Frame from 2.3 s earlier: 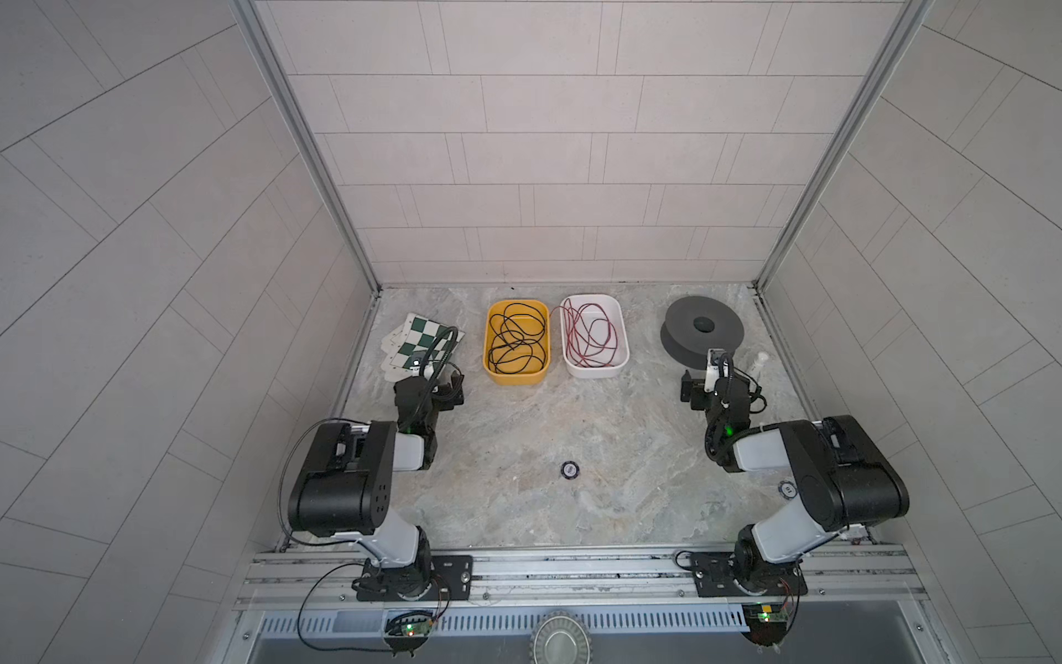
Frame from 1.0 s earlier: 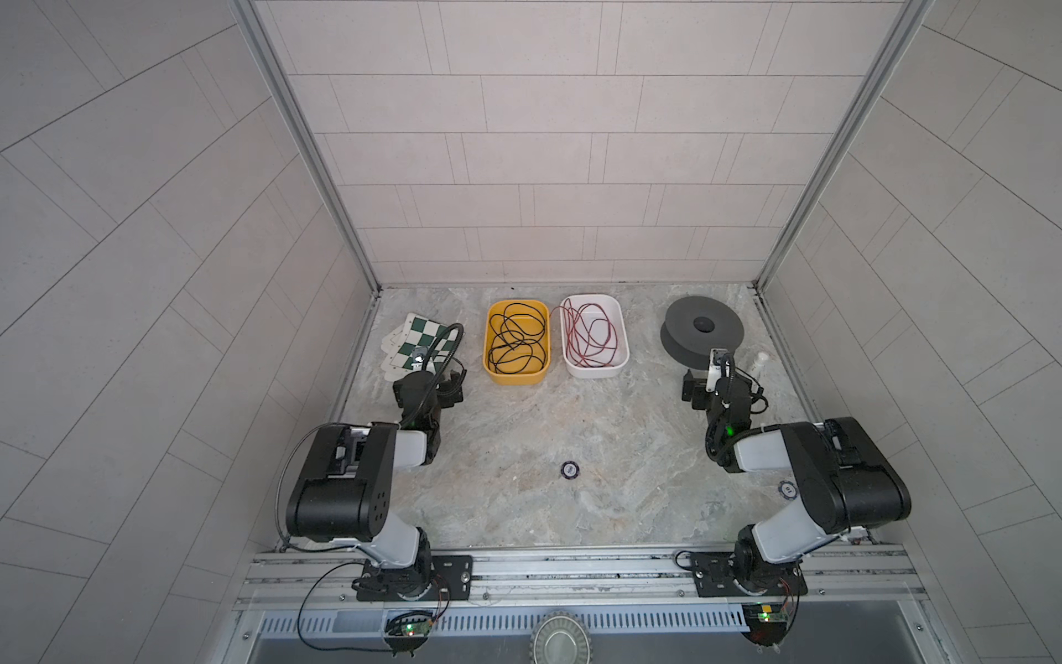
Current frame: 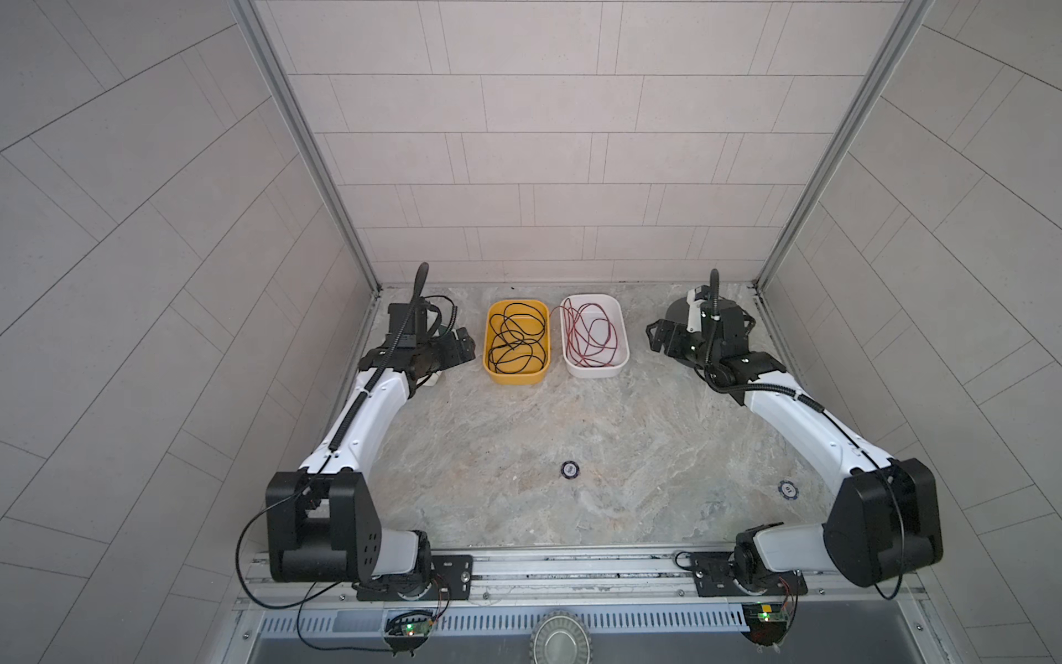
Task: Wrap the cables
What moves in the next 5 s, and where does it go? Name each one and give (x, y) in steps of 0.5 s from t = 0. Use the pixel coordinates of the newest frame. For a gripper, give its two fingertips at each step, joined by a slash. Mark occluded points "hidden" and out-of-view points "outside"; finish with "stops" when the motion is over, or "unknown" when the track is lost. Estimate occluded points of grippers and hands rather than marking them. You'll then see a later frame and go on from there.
red cable: (589, 334) (589, 334) (589, 334) (589, 334) (590, 332) (593, 329) (596, 326) (611, 328) (646, 356) (661, 410) (656, 420)
left gripper: (466, 330)/(473, 352) (479, 340)/(483, 363) (486, 345)/(489, 370) stops
right gripper: (650, 347)/(652, 324) (608, 350)/(608, 327) (580, 355)/(578, 333) (574, 357)/(572, 341) (574, 350)/(573, 339) (583, 337)/(582, 328) (592, 323)/(592, 317) (621, 322)/(621, 317) (674, 354)/(674, 349) (683, 406)/(684, 396) (673, 401)/(676, 380)

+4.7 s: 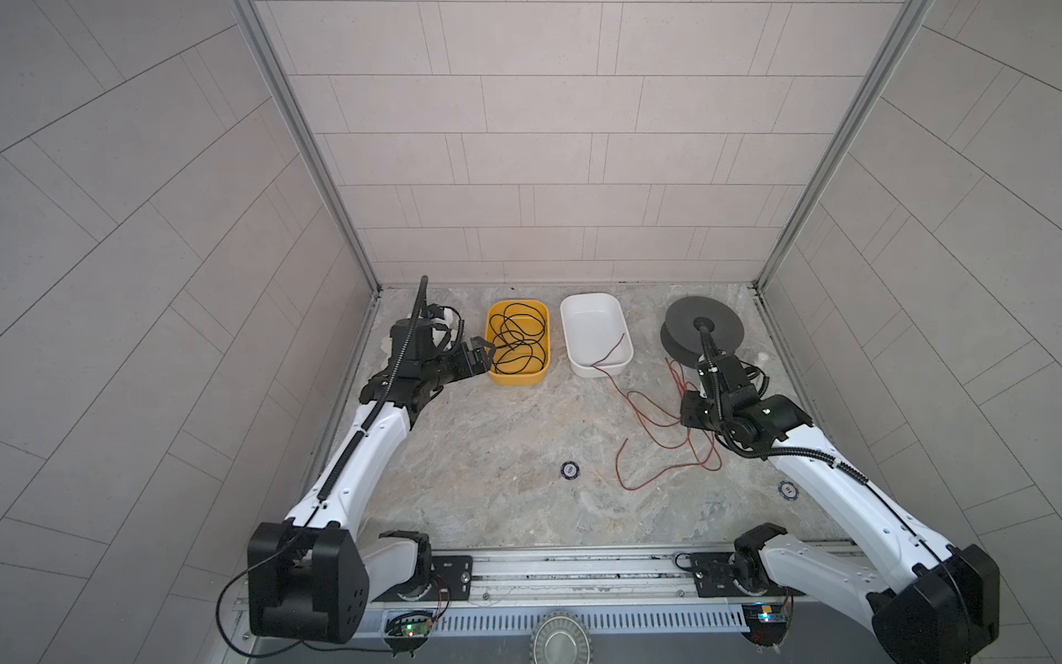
red cable: (662, 418) (652, 422) (652, 422) (652, 422) (652, 422) (649, 425) (634, 430) (626, 432) (617, 435) (609, 437) (601, 431)
left gripper: (488, 340)/(493, 365) (488, 340)/(493, 365) (492, 343)/(497, 365) (496, 347)/(500, 366) (496, 354)/(503, 369) (496, 352)/(503, 369) (509, 352)/(496, 383) (511, 349)/(503, 383) (504, 355)/(499, 375) (503, 364)/(503, 369) (492, 364)/(492, 369)
right gripper: (682, 417)/(684, 403) (667, 390)/(670, 365) (626, 381)/(624, 363) (602, 393)/(598, 376) (597, 390)/(594, 380) (592, 380)/(591, 375) (569, 377)/(569, 372) (546, 378)/(546, 373) (528, 392)/(529, 387) (533, 410)/(546, 388) (594, 443)/(602, 423)

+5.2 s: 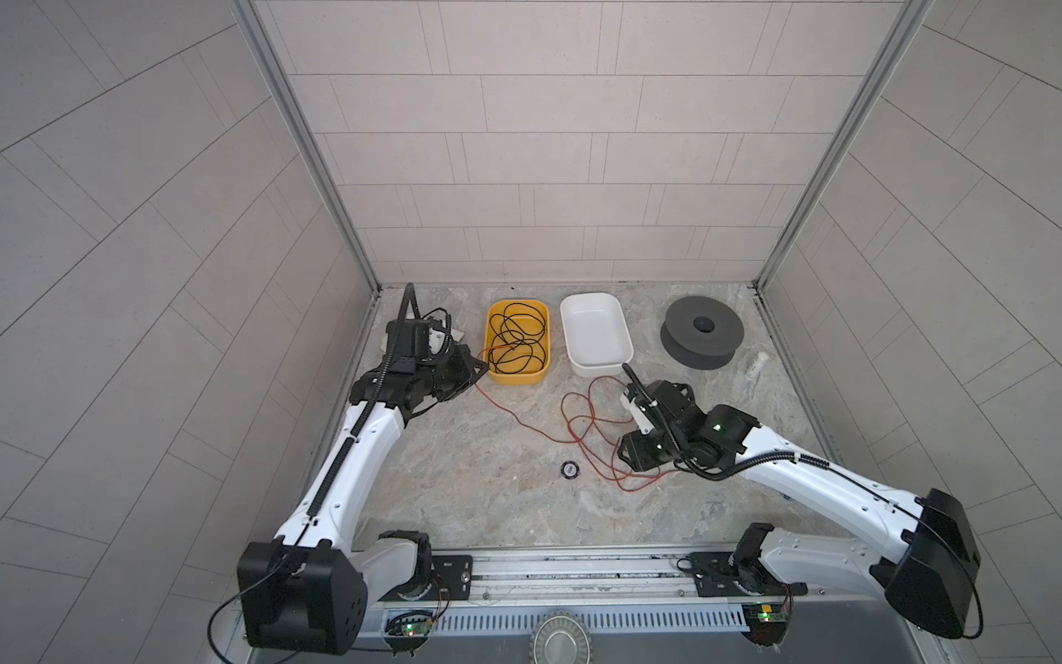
red cable: (597, 428) (598, 427) (599, 427) (600, 428) (593, 429) (582, 429) stops
left gripper: (488, 364)/(488, 369) (485, 360)/(485, 365) (483, 357)/(483, 362) (483, 357)/(483, 362) (469, 364)/(469, 369) (452, 373)/(452, 378) (440, 381)/(440, 386) (452, 384)/(452, 389) (464, 380)/(464, 385) (471, 379)/(471, 384) (473, 378)/(473, 383)
right gripper: (619, 456)/(624, 437) (628, 474)/(633, 458) (638, 488)/(642, 476) (648, 488)/(651, 482) (681, 469)/(682, 464) (718, 444)/(720, 439) (747, 429)/(749, 423) (738, 436)/(744, 422) (715, 391)/(732, 372) (699, 354)/(718, 341) (693, 344)/(711, 332)

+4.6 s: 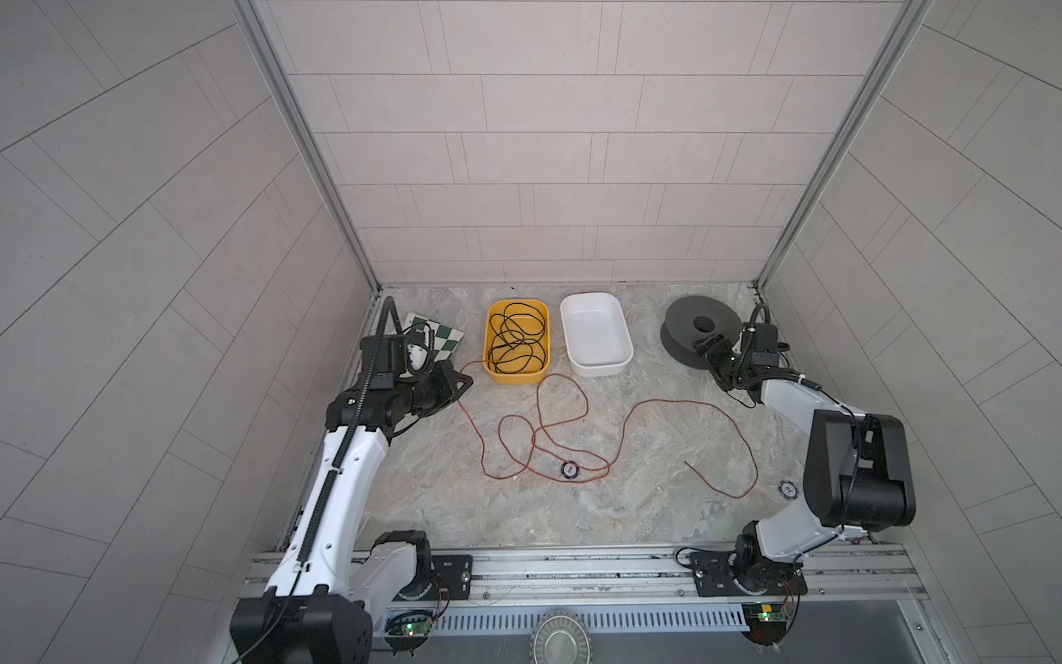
dark gray spool: (702, 330) (701, 328) (699, 325) (694, 319) (690, 315) (690, 315) (690, 315) (690, 315) (691, 312) (682, 310) (656, 314)
right gripper: (695, 347)/(715, 335) (692, 343)/(710, 331) (688, 340)/(704, 327) (691, 343)/(705, 328) (692, 349)/(708, 334) (694, 348)/(705, 334) (694, 343)/(697, 329) (692, 338)/(692, 323) (693, 331)/(693, 318) (683, 329)/(682, 318) (652, 334)/(652, 324)

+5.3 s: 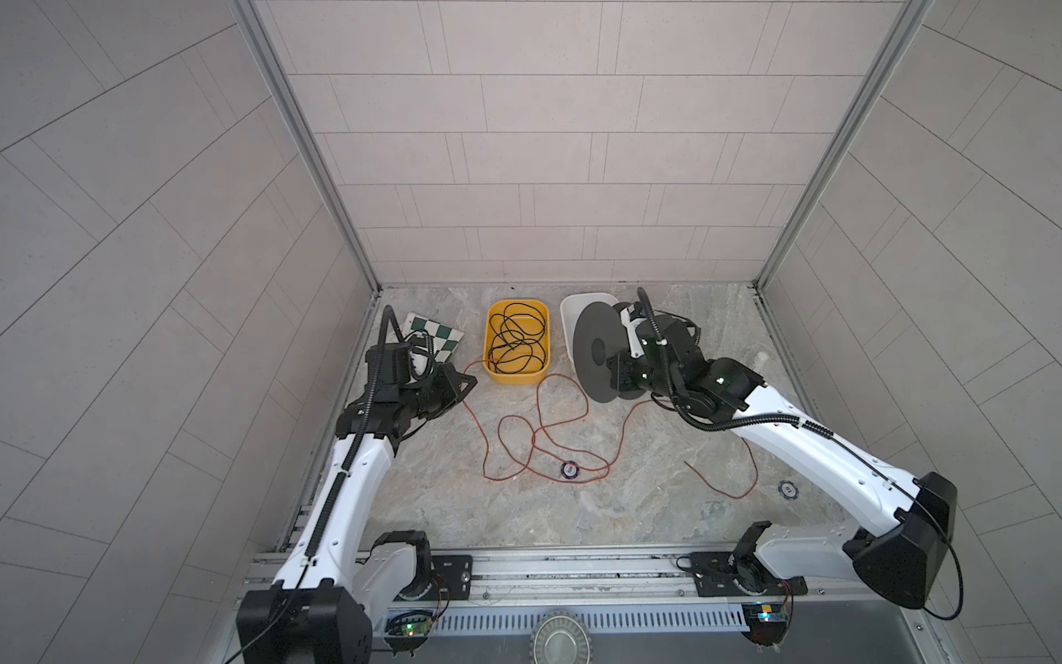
red cable: (582, 433) (582, 433) (583, 433) (584, 433) (584, 433) (584, 432) (585, 431) (586, 428) (586, 426) (587, 425) (601, 422)
dark gray spool: (611, 350) (585, 371) (594, 369) (602, 364) stops
white plastic tray: (596, 334) (596, 332) (599, 322) (600, 312) stops
left gripper: (476, 378)/(476, 383) (480, 382)/(480, 387) (484, 383)/(484, 388) (486, 383)/(486, 388) (487, 380)/(487, 385) (487, 373)/(487, 378) (492, 363)/(492, 368) (494, 348)/(494, 353) (488, 339)/(488, 344) (484, 339)/(484, 344) (477, 329)/(491, 336)
right gripper: (609, 367)/(609, 357) (581, 385)/(581, 375) (586, 382)/(586, 372) (585, 379)/(588, 368) (579, 381)/(582, 365) (574, 383)/(571, 361) (564, 397)/(556, 372) (542, 426)/(529, 400) (521, 432)/(509, 409) (517, 412)/(510, 398) (543, 378)/(542, 373)

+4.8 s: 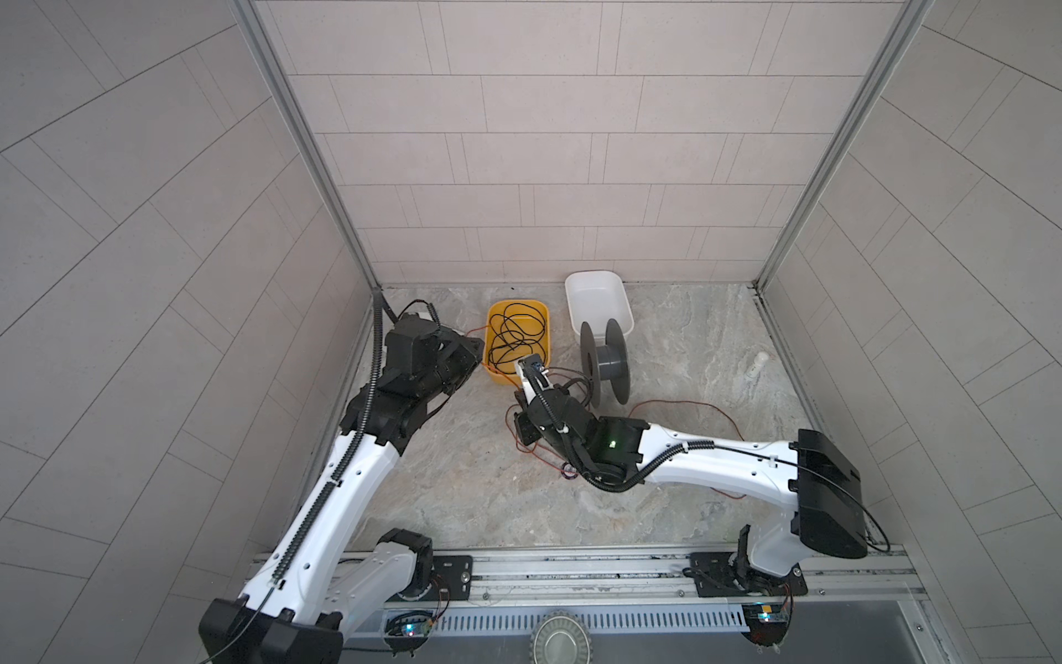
red cable: (587, 425) (616, 418) (646, 416) (655, 421) (658, 427) (658, 430) (655, 427) (652, 422) stops
left gripper: (483, 340)/(483, 345) (470, 315)/(499, 325) (514, 315)/(535, 334) (565, 326)/(579, 343) (600, 338)/(610, 349) (598, 344)/(613, 349) (592, 345)/(607, 350) (584, 336)/(590, 351) (571, 332)/(570, 357) (566, 331)/(571, 352) (579, 319)/(592, 335)
right gripper: (518, 400)/(514, 393) (573, 354)/(573, 349) (654, 356)/(654, 351) (694, 369)/(694, 364) (712, 381)/(712, 376) (707, 380)/(707, 375) (693, 371)/(693, 366) (674, 351)/(674, 346) (654, 343)/(654, 338) (642, 360)/(642, 357) (642, 359)/(642, 355)

